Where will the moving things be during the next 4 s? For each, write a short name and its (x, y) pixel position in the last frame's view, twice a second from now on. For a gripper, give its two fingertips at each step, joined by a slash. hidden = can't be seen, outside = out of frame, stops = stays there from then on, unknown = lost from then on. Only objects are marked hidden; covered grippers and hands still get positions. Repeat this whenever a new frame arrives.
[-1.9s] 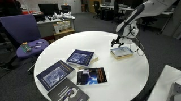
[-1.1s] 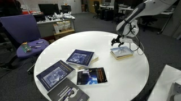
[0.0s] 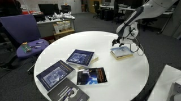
gripper: (119, 47)/(113, 46) (119, 48)/(113, 47) (119, 48)/(112, 47) (120, 49)/(114, 49) (120, 49)/(114, 49) (119, 49)/(113, 49) (118, 48)/(112, 48) (119, 41)/(112, 41) (125, 43)/(117, 44)

